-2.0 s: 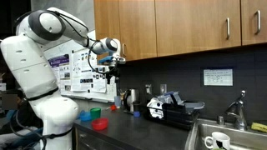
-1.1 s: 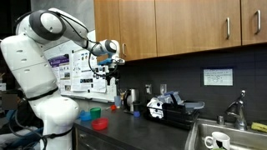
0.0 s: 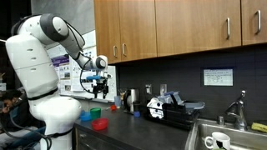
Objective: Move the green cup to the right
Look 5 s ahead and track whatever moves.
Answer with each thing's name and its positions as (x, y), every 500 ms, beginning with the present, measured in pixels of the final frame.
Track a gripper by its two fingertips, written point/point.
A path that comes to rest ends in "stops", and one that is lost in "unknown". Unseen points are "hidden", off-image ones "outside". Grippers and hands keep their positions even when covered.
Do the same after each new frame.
gripper: (104, 99)/(96, 98) (100, 104)/(95, 104) (96, 106)/(96, 106) (97, 108)/(97, 108) (97, 110)/(97, 110) (97, 112)/(97, 112) (98, 112)/(96, 112) (99, 112)/(94, 111) (98, 112)/(93, 111) (97, 109)/(92, 109) (97, 109)/(92, 108)

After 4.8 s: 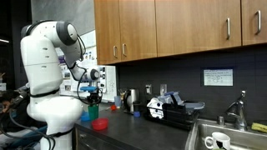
gripper: (97, 109)/(92, 108) (97, 110)/(92, 109) (98, 110)/(91, 110) (96, 110)/(93, 110) (94, 110)/(94, 110) (94, 109)/(94, 109) (91, 110)/(91, 110) (92, 114)/(92, 114) (94, 114)/(92, 113) (93, 113)/(90, 113) (93, 111)/(89, 110)

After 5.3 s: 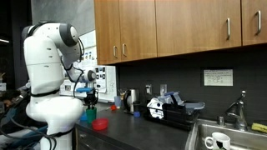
green plastic cup: (91, 115) (91, 115) (91, 115) (91, 115) (91, 115) (92, 115) (93, 115) (93, 114) (93, 113) (94, 112) (95, 110)

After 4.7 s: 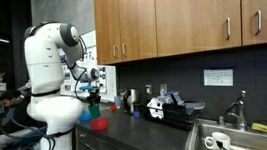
green plastic cup: (95, 111) (95, 110) (96, 109) (97, 109) (97, 110) (98, 110) (100, 110) (102, 110) (105, 113) (107, 115) (109, 118)
gripper: (96, 109)/(91, 108) (97, 107)/(92, 107) (97, 106)/(93, 106) (97, 106)/(93, 106) (97, 107)/(93, 107) (98, 107)/(95, 107) (100, 106)/(97, 106) (102, 107)/(99, 107) (105, 110)/(103, 109) (107, 113)/(106, 111) (108, 115)/(107, 113)

